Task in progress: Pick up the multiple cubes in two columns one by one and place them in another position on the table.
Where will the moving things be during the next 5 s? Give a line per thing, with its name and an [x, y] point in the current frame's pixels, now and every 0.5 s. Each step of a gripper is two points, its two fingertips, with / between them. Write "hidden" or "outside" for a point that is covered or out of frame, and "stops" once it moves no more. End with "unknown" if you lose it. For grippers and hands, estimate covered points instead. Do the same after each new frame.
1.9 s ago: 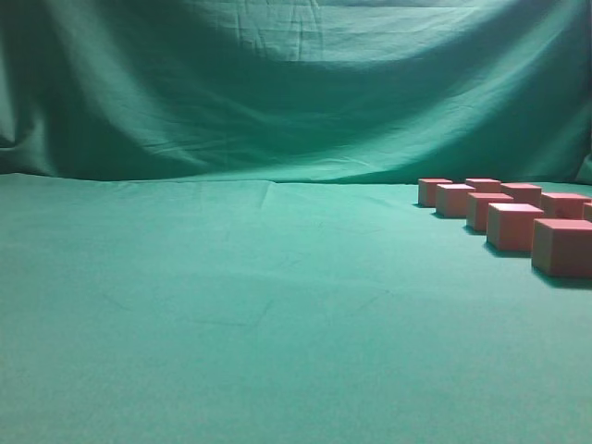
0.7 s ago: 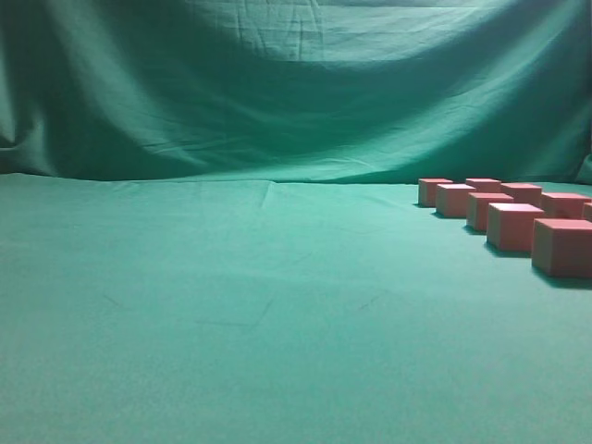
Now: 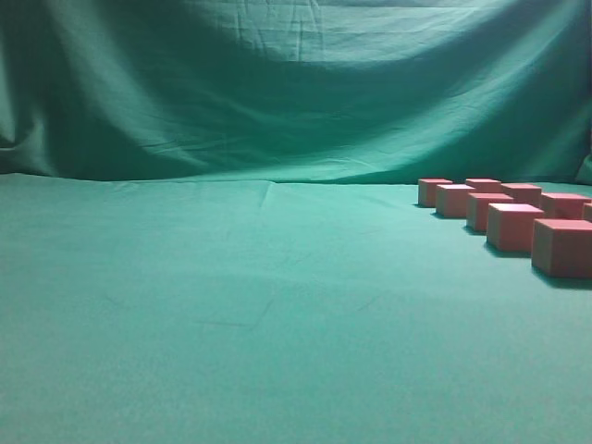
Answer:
pink cube: [564, 248] [564, 248] [564, 248] [564, 248] [564, 248] [562, 249] [492, 212] [420, 174] [379, 182] [367, 211] [359, 211]
black robot gripper: outside outside outside [555, 176]/[590, 176] [530, 199]/[590, 197] [527, 255]/[590, 249] [465, 221]/[517, 215] [400, 183]/[438, 178] [365, 191]/[396, 185] [352, 220]/[386, 215] [340, 223]/[383, 222]

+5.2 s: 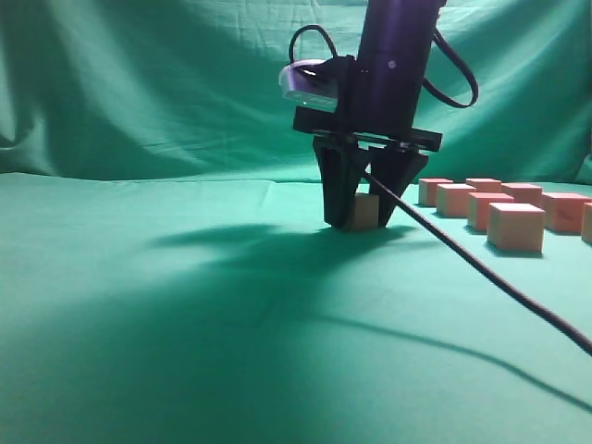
pink cube: hidden hidden hidden hidden hidden hidden [577, 110] [495, 129] [387, 153] [300, 179] [303, 196]
black robot gripper: [335, 225]/[381, 225] [354, 153]/[396, 151] [430, 14]/[484, 10] outside outside outside [561, 127]/[590, 122] [480, 144]/[507, 139] [374, 167]/[395, 162] [290, 191]/[306, 185] [292, 208]/[308, 202]

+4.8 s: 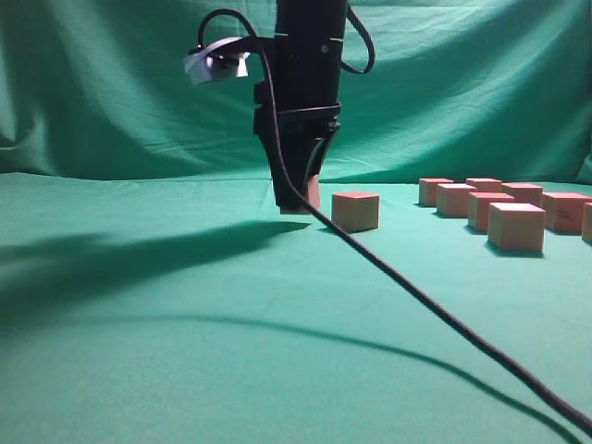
pink cube: [300, 195] [307, 198] [314, 198] [311, 201] [309, 204] stops
pink cube: [515, 227] [515, 227] [515, 227] [515, 227] [515, 227] [515, 227] [515, 227] [515, 227] [515, 227] [422, 183] [322, 135]
black robot gripper: [290, 207]/[304, 201] [297, 210]/[312, 203] [306, 210]/[320, 203] [298, 164]/[322, 157] [289, 119]/[323, 111] [281, 73]/[325, 65] [345, 112]/[395, 109] [411, 155]/[469, 157] [478, 198]/[543, 205] [393, 167]/[451, 172] [294, 130]/[346, 133]

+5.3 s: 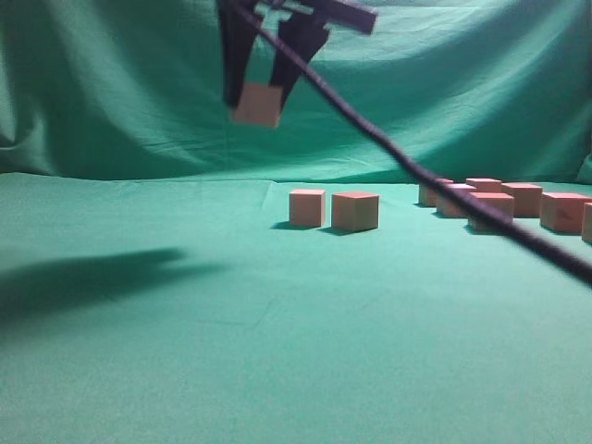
pink cube: [257, 105] [257, 166] [253, 200] [249, 209] stops
pink cube: [590, 223] [590, 223] [590, 223] [590, 223] [590, 223] [590, 223] [590, 223] [590, 223] [590, 223] hidden [447, 106]
black robot gripper: [231, 105]/[278, 107] [234, 170]/[275, 169] [233, 205]/[271, 203] [225, 214]/[269, 212] [222, 162]/[274, 159] [248, 71]/[295, 68] [389, 112]/[417, 110] [530, 153]/[538, 153] [585, 200]/[590, 200] [587, 237]/[590, 236] [458, 150]/[496, 142]

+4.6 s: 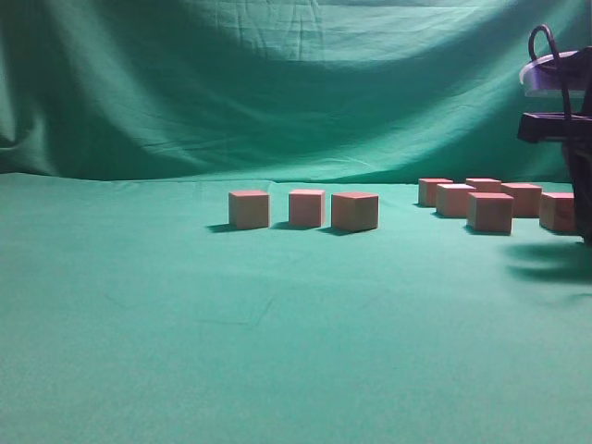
pink cube: hidden [447, 106] [241, 140] [214, 199] [213, 206] [212, 214] [211, 219] stops
pink cube: [490, 212] [490, 212] [490, 212] [490, 212] [490, 212] [490, 212] [490, 212] [490, 212] [490, 212] [490, 212] [485, 194]
black robot gripper: [589, 242]/[590, 241] [426, 127]/[472, 118] [213, 153]/[265, 154] [189, 212]/[237, 215] [187, 218]/[235, 221] [186, 225]/[235, 227] [161, 188]/[238, 196] [153, 34]/[251, 50] outside [477, 125]/[571, 123] [468, 134]/[547, 131]

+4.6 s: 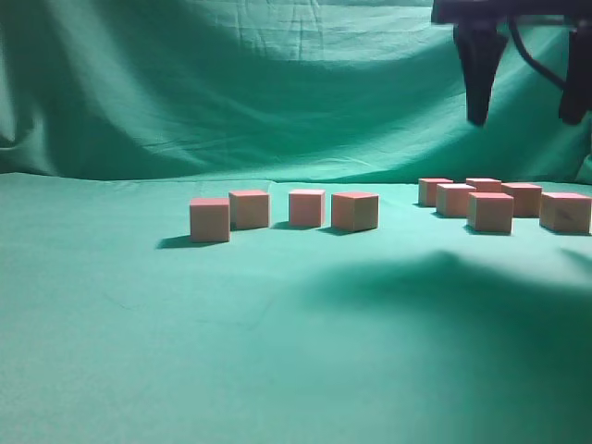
pink cube: [490, 212] [484, 192] [478, 172] [472, 153] [328, 168] [232, 197] [233, 227] [235, 224] [236, 228] stops
black robot gripper: [477, 125]/[571, 123] [467, 136]/[544, 132] [457, 146]/[518, 141] [447, 157]/[491, 150] [300, 177]/[345, 167] [202, 208]/[248, 197] [204, 239]/[249, 226] [206, 237]/[250, 224] [197, 210]/[267, 197] [224, 114]/[302, 105] outside

